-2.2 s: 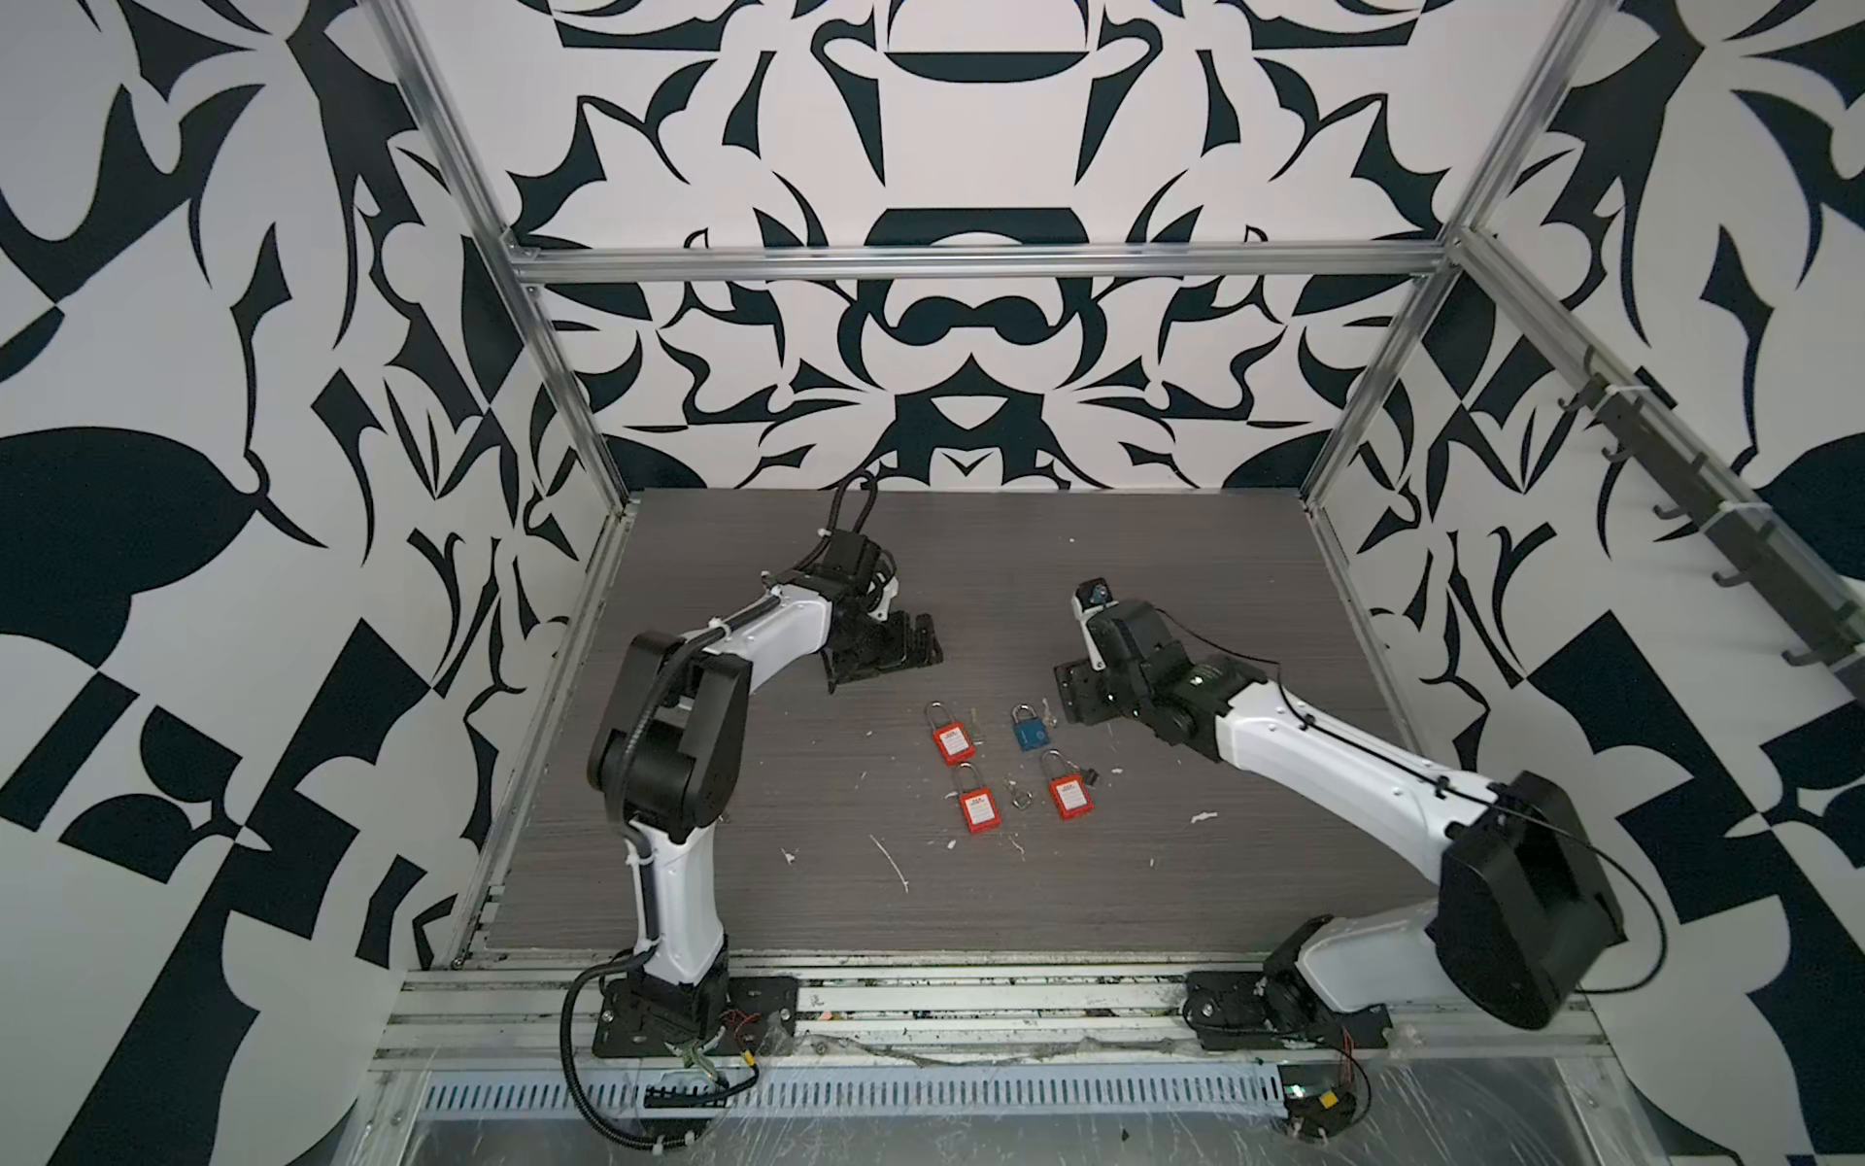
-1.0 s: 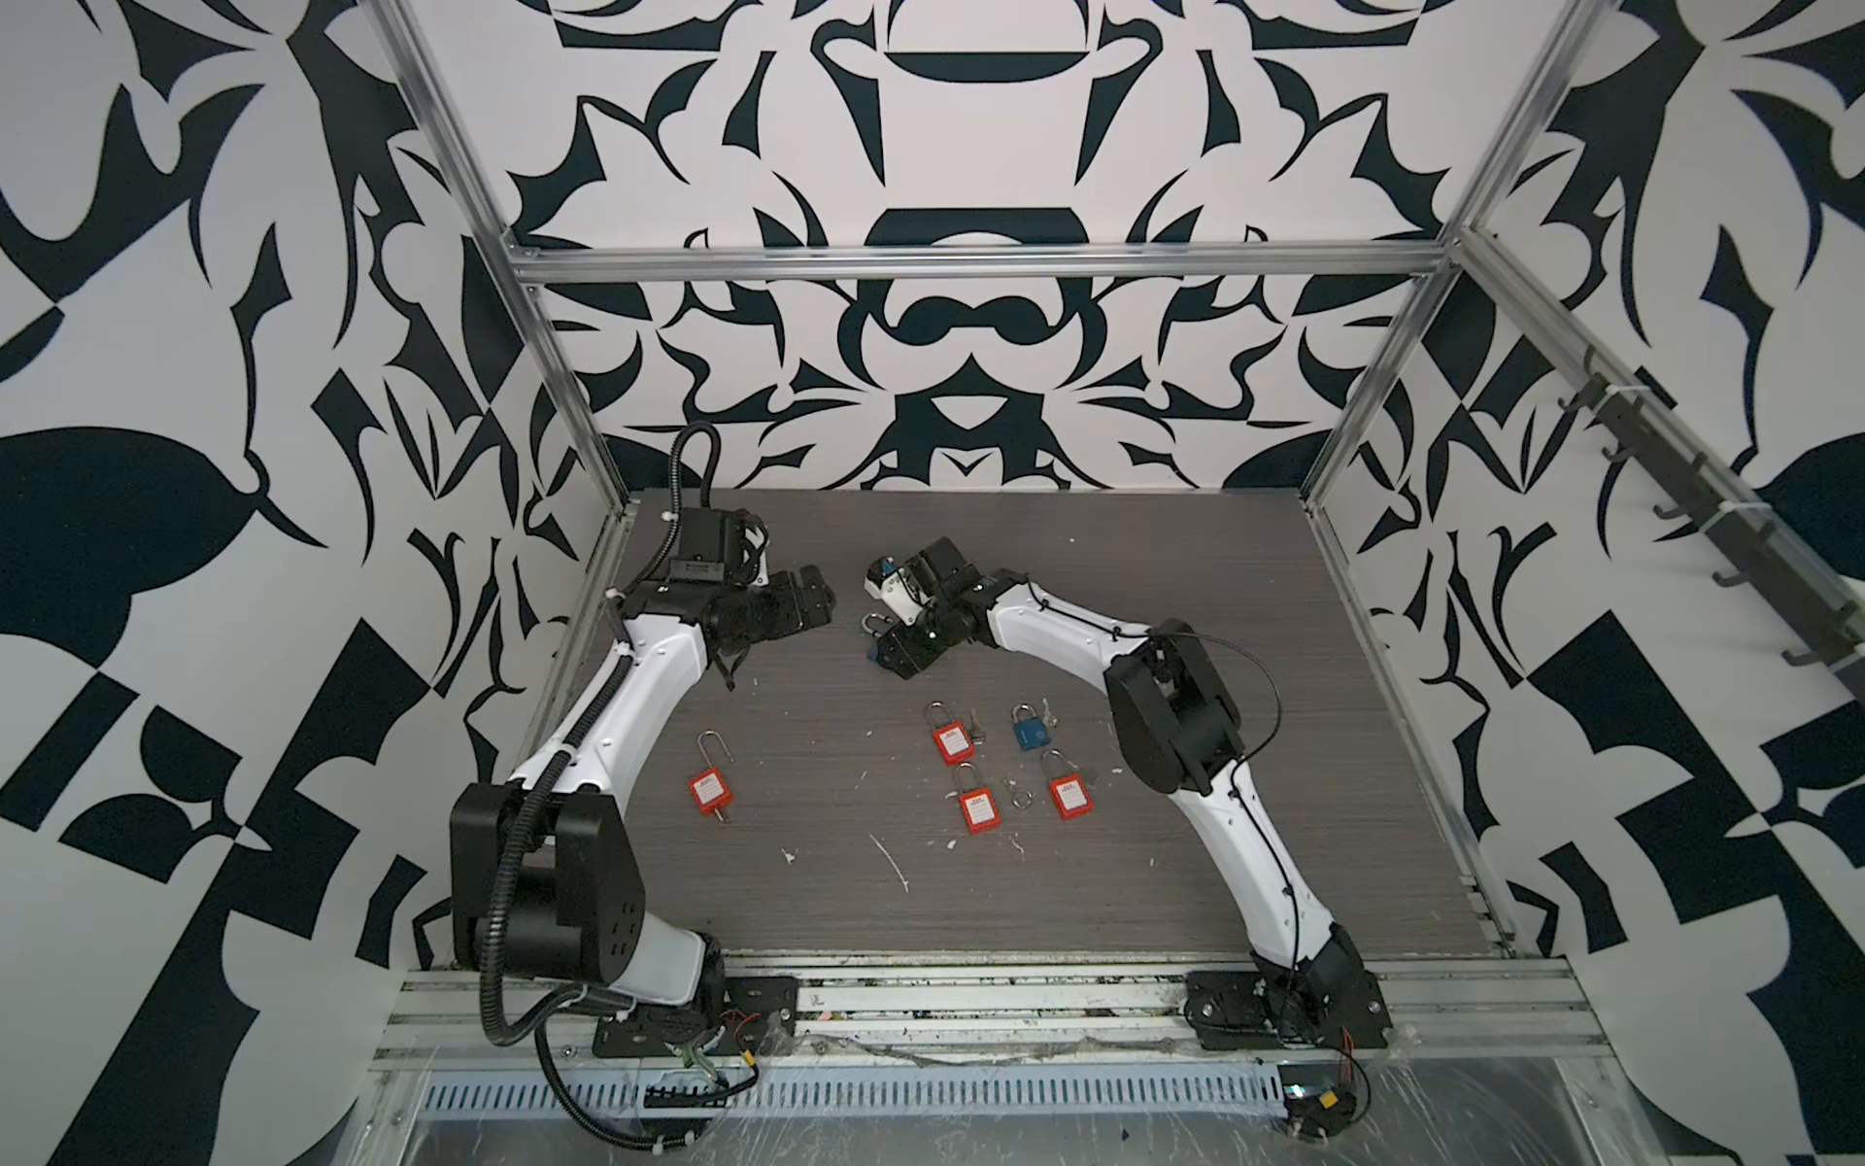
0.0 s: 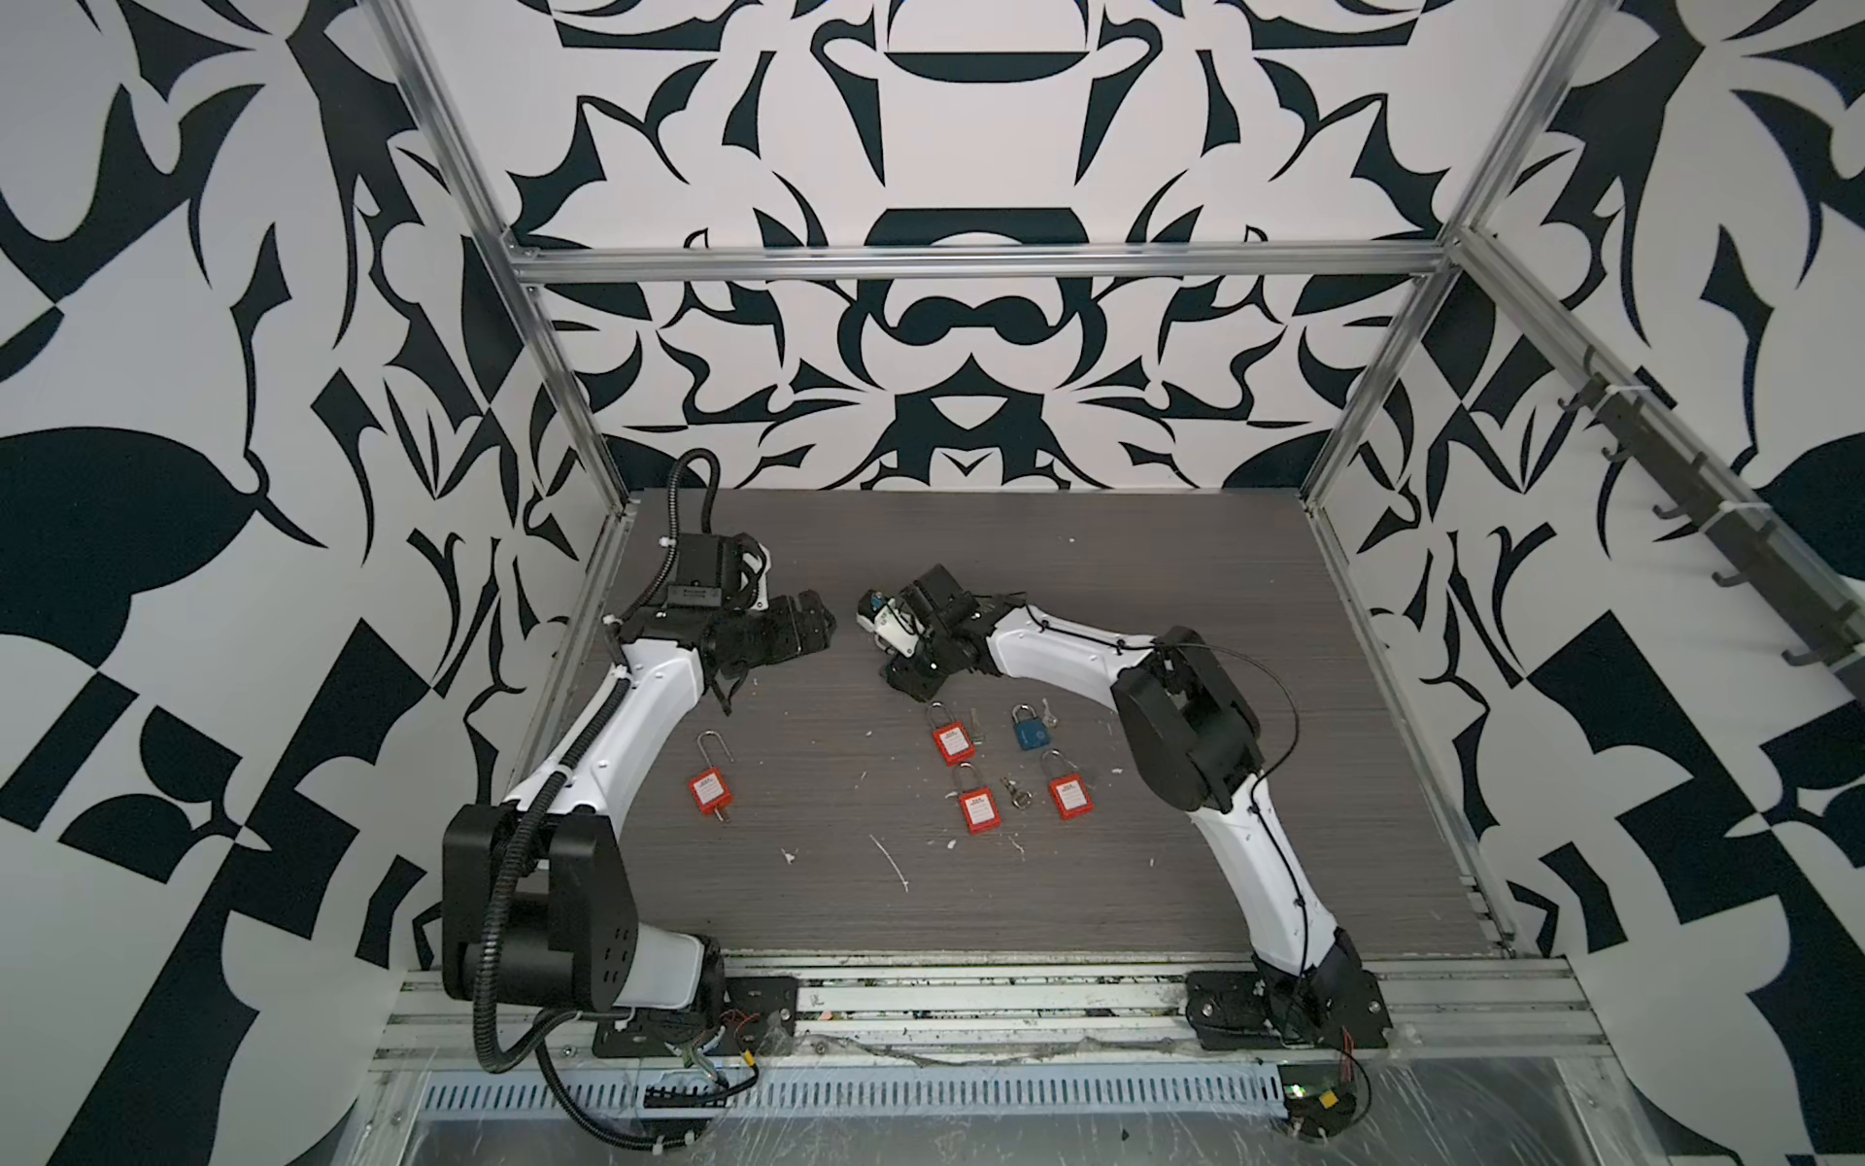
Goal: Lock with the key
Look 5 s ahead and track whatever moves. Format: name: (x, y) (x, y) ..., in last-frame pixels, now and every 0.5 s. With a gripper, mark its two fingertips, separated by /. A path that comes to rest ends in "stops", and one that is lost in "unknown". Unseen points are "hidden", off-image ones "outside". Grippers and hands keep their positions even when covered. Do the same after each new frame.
blue padlock: hidden (944, 641) (971, 663) (992, 679) (997, 684) (999, 692) (1007, 697) (1014, 702) (1020, 707) stops
robot's left gripper: (769, 644)/(831, 624) (812, 616)/(856, 625) (887, 625)/(905, 655) (941, 643)/(945, 670) (958, 666)/(960, 689) (962, 680)/(962, 683) (965, 685)/(965, 688) (976, 700)/(976, 704) (987, 699)/(987, 703) (999, 700)/(999, 705) (1009, 702)/(1009, 706)
robot's right gripper: (891, 683)/(908, 660) (918, 666)/(930, 639) (980, 691)/(987, 659) (994, 705)/(1001, 671) (997, 708)/(1003, 673) (998, 716)/(1002, 680) (1002, 732)/(1009, 660) (1022, 720)/(1024, 684) (1020, 723)/(1021, 709) stops

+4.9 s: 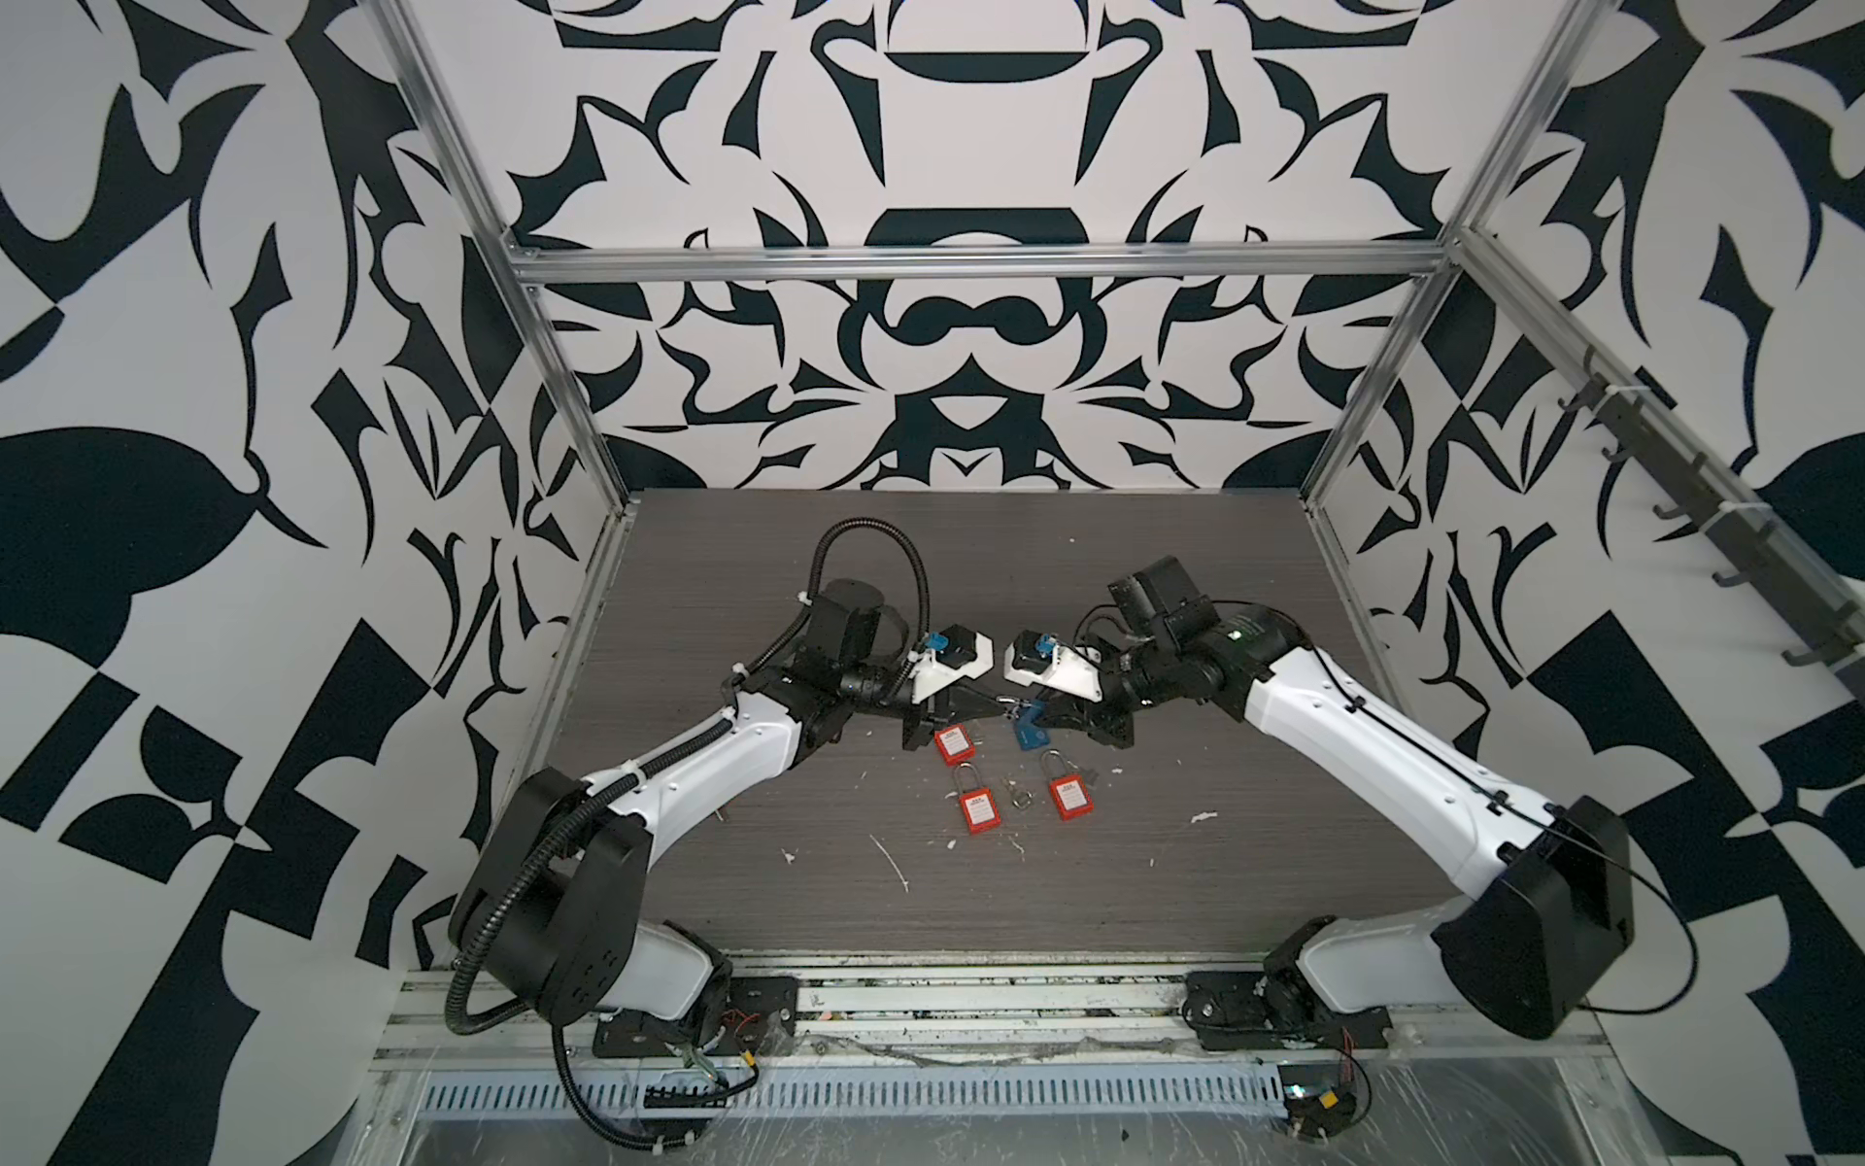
robot's right gripper: (1032, 721)/(1032, 708) (1031, 722)/(1032, 710) (1030, 720)/(1031, 709) (1029, 710)/(1029, 698) (1024, 702)/(1025, 691) (1013, 689)/(1016, 679) (1015, 693)/(1019, 672) (1054, 689)/(1062, 662) (1054, 718)/(1058, 697) (1047, 721)/(1049, 708) (1041, 723)/(1041, 721)

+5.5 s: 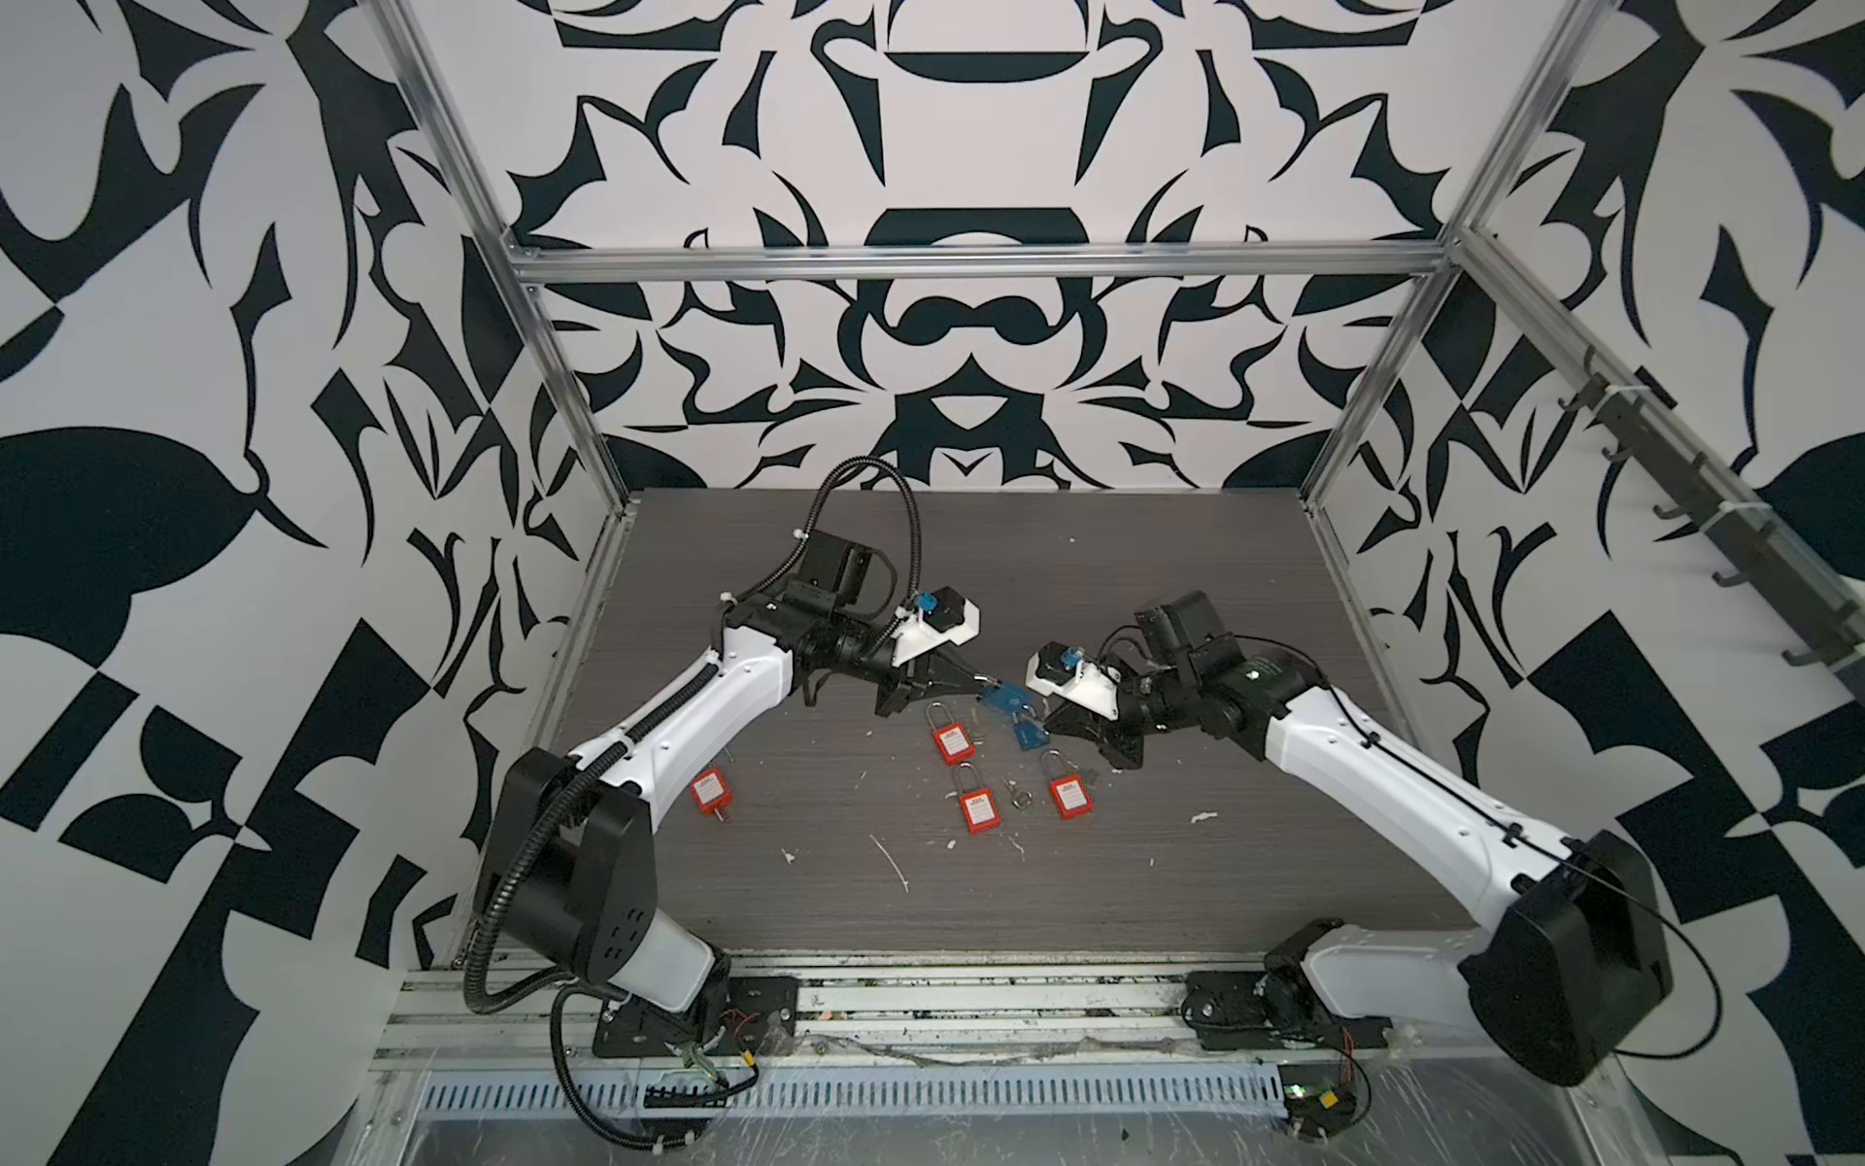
blue padlock: (1005, 697) (976, 671) (942, 668) (930, 677) stops
robot's left gripper: (980, 680)/(980, 684) (958, 652)/(958, 655) (928, 660)/(928, 662) (919, 665)/(919, 667) (918, 668)/(919, 671) (920, 655)/(921, 659) (921, 644)/(923, 649) (915, 632)/(922, 648) (866, 584)/(881, 600) (755, 630)/(784, 630) (681, 686)/(721, 669)
robot's right gripper: (1047, 728)/(1047, 727) (1065, 729)/(1065, 728) (1068, 725)/(1068, 724) (1053, 734)/(1054, 734) (1041, 729)/(1041, 728) (1028, 719)/(1029, 718) (1023, 715)/(1024, 715) (1019, 705)/(1020, 705) (990, 657)/(990, 657) (959, 640)/(959, 639) (943, 659)/(944, 658)

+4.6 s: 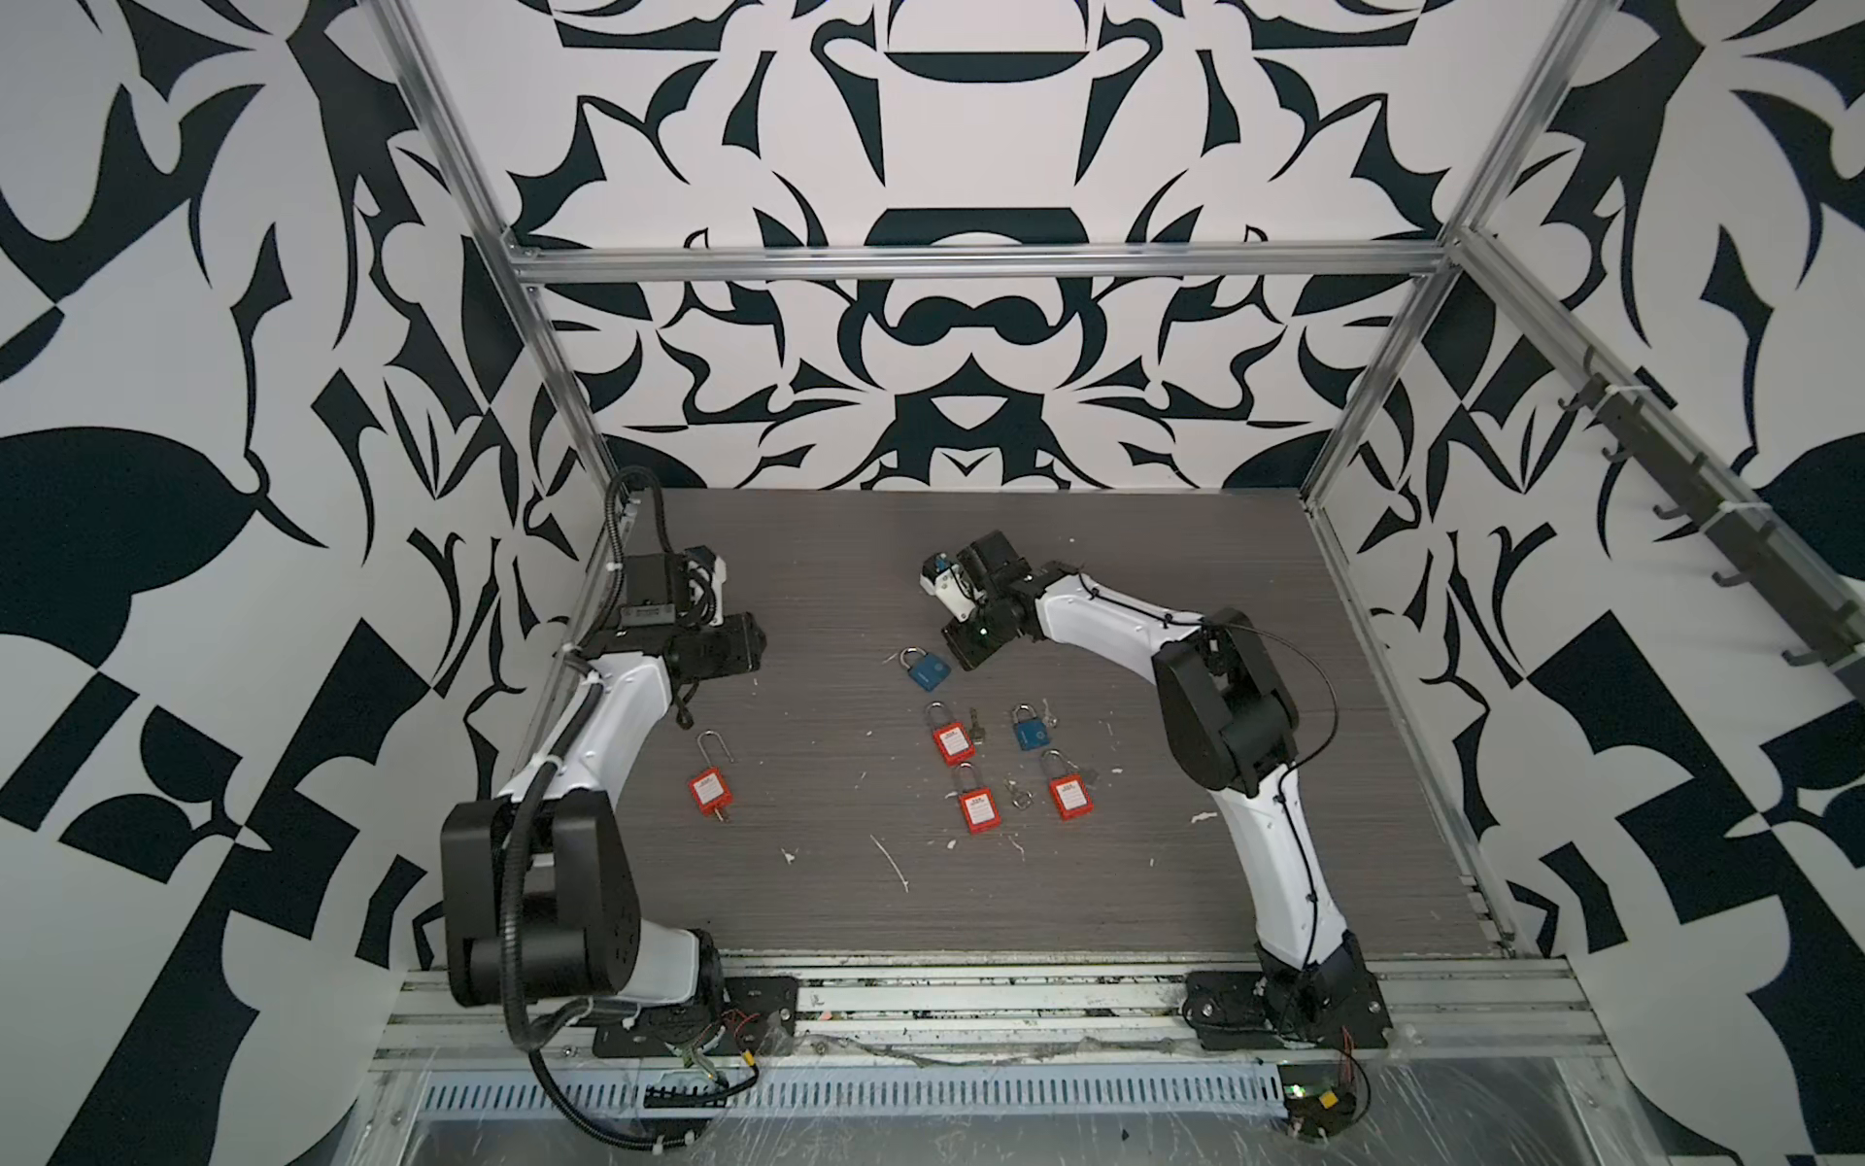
red padlock: (711, 787) (711, 787) (711, 787) (711, 789) (733, 780) (762, 764) (795, 744) (801, 740) (801, 740) (802, 741) (820, 737)
robot's left gripper: (731, 647)/(765, 641) (673, 697)/(713, 677) (679, 749)/(719, 723) (676, 792)/(716, 760) (715, 798)/(744, 771) (761, 775)/(788, 753) (792, 750)/(820, 723) (692, 682)/(724, 651) stops
robot's right gripper: (953, 645)/(953, 645) (943, 666)/(952, 659) (944, 642)/(977, 619) (958, 663)/(992, 638) (959, 665)/(993, 641) (962, 677)/(994, 652) (938, 679)/(969, 653) (855, 750)/(880, 717) (812, 758)/(836, 720) (796, 758)/(815, 725) (812, 766)/(823, 742)

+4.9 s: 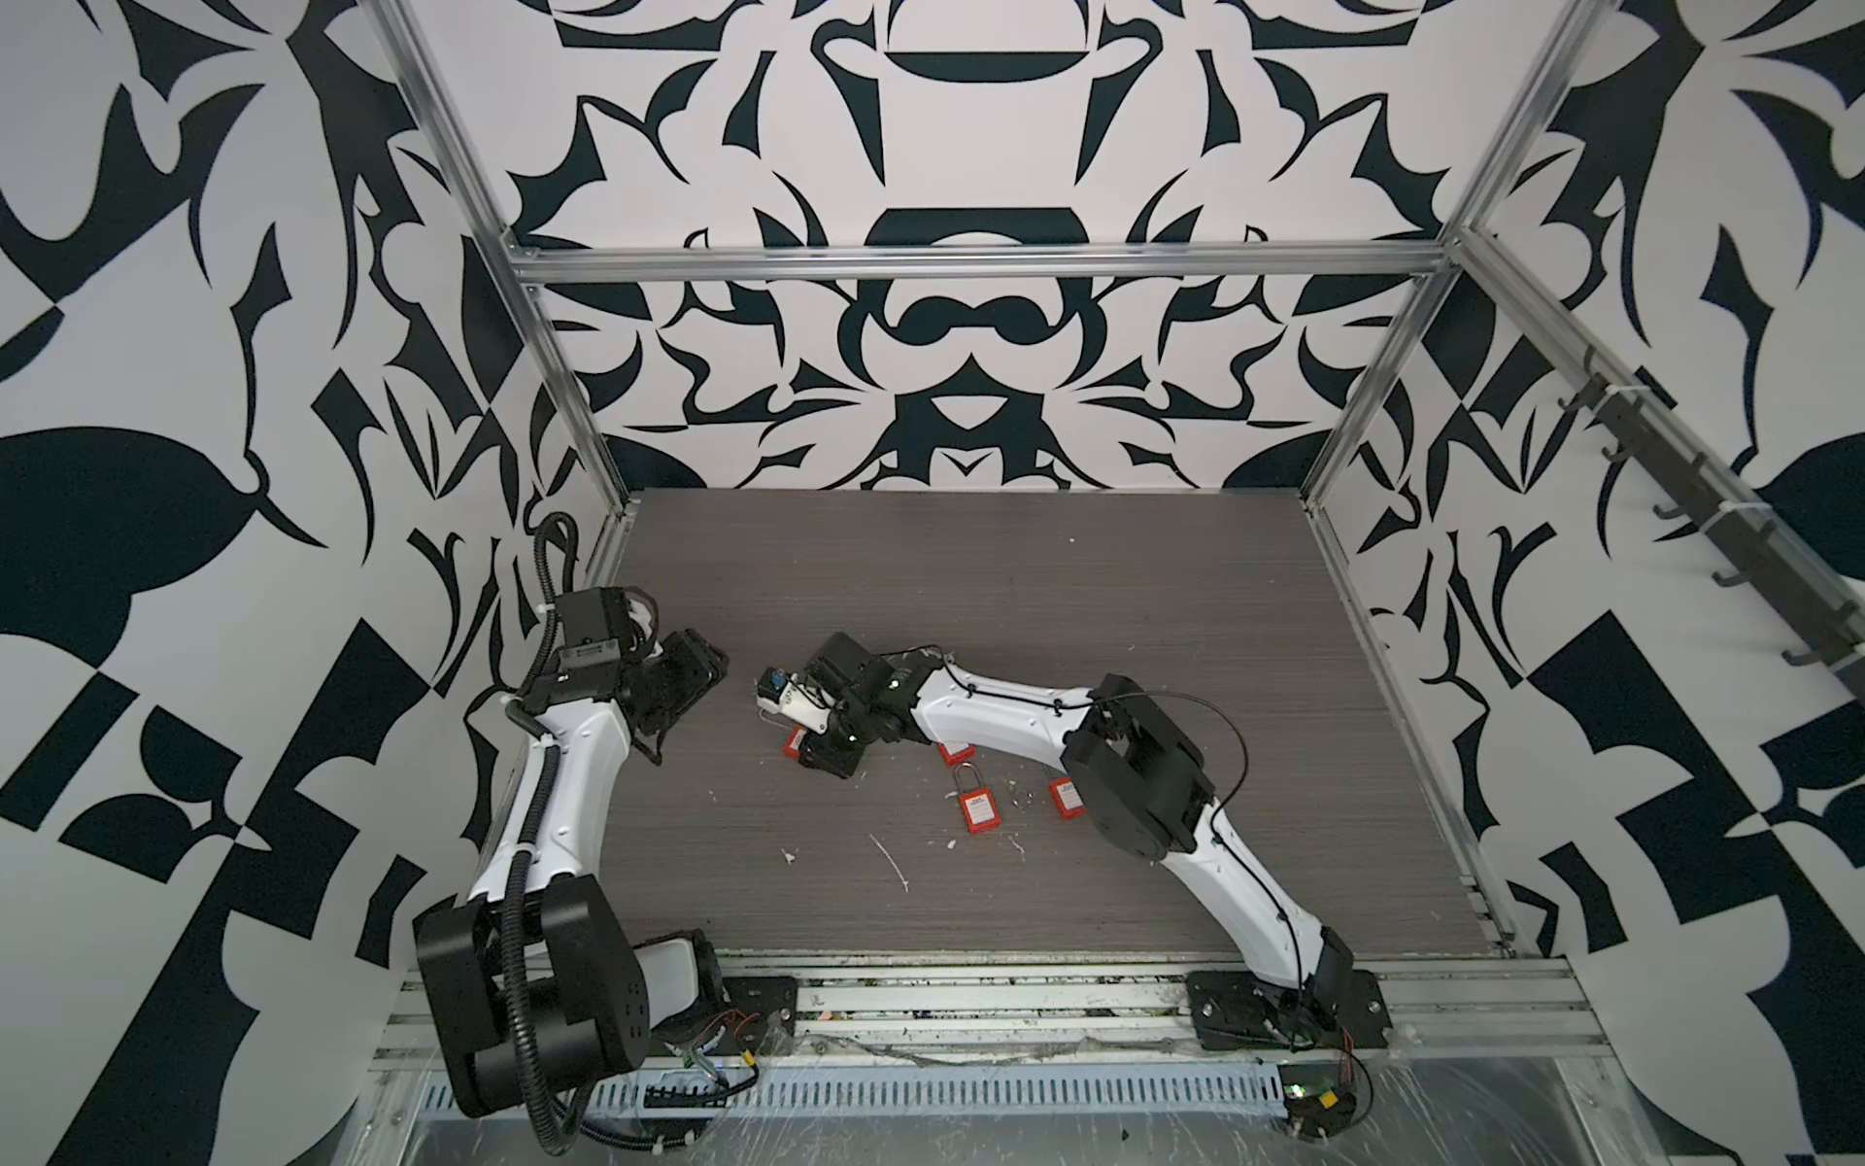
red padlock: (804, 743) (883, 711) (962, 688) (966, 694) (971, 700) (979, 708) (992, 714) (1007, 720) (1013, 721) (1024, 726) (1037, 727)
robot's left gripper: (694, 688)/(725, 660) (764, 621)/(791, 612) (888, 628)/(903, 659) (913, 660)/(917, 684) (923, 682)/(924, 691) (932, 693)/(932, 695) (960, 710)/(960, 712) (969, 710)/(969, 713) (978, 715)/(978, 717) (1008, 726)/(1008, 728) (1018, 715)/(1018, 717)
robot's right gripper: (803, 762)/(814, 739) (891, 728)/(896, 700) (969, 711)/(971, 680) (978, 722)/(979, 690) (979, 723)/(980, 692) (984, 728)/(985, 682) (1010, 733)/(1010, 690) (1015, 738)/(1014, 709) (1013, 737)/(1013, 721) (1027, 748)/(1027, 732) (1035, 740)/(1037, 723)

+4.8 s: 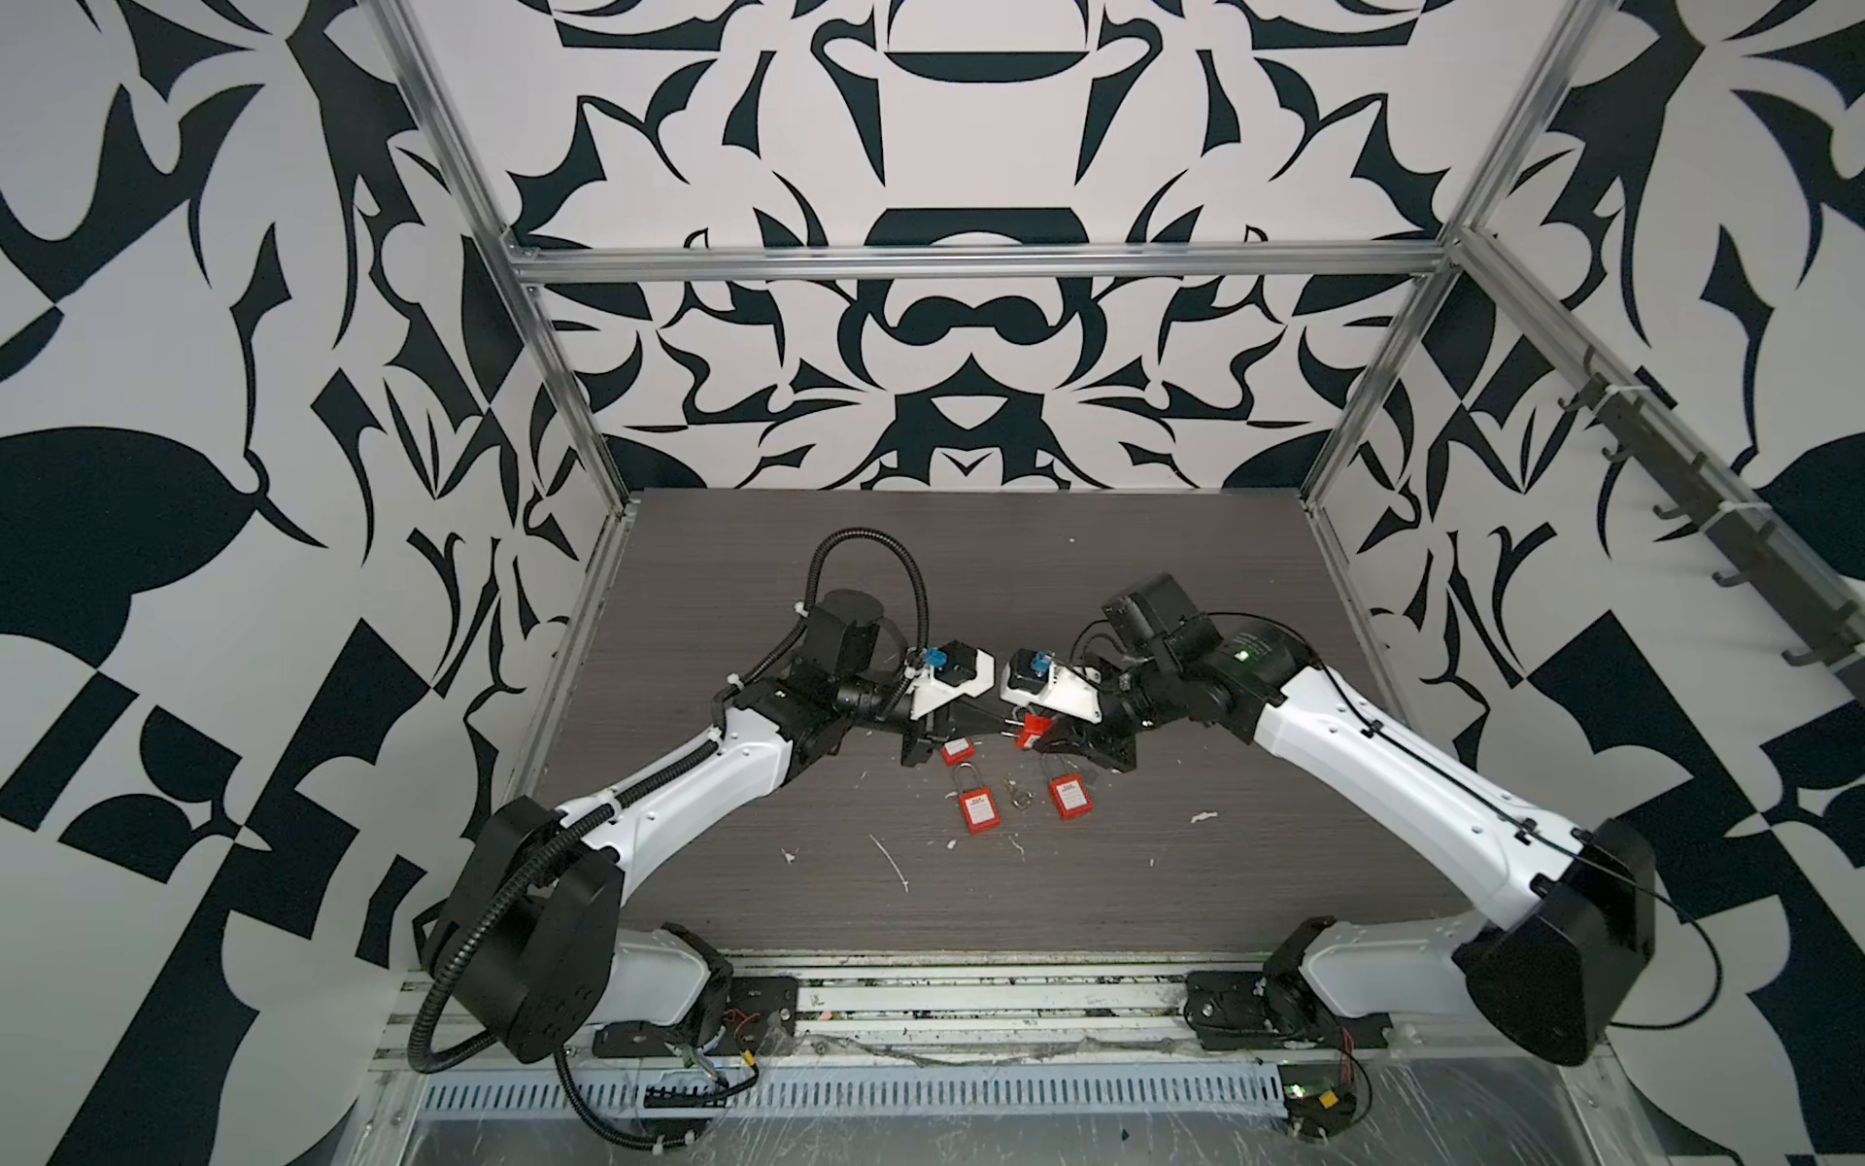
red padlock: (1035, 729) (1043, 723) (1043, 713) (1033, 714) (1034, 709) (1040, 713) (1042, 714) (1046, 717) (1044, 707) (1026, 688) (1014, 690)
robot's left gripper: (1012, 723)/(1012, 725) (1025, 716)/(1025, 718) (1017, 704)/(1017, 706) (998, 701)/(998, 703) (1002, 703)/(1002, 705) (1005, 701)/(1005, 703) (1010, 704)/(1010, 706) (1012, 698)/(1012, 700) (1008, 692)/(1008, 694) (996, 674)/(996, 676) (996, 647)/(996, 649)
robot's right gripper: (1033, 746)/(1033, 730) (1040, 740)/(1042, 724) (1036, 736)/(1040, 693) (1081, 738)/(1088, 699) (1067, 734)/(1072, 701) (1087, 728)/(1095, 686) (1072, 731)/(1076, 702) (1077, 729)/(1077, 727) (1080, 727)/(1080, 726) (1112, 752)/(1112, 751) (1137, 717)/(1137, 716)

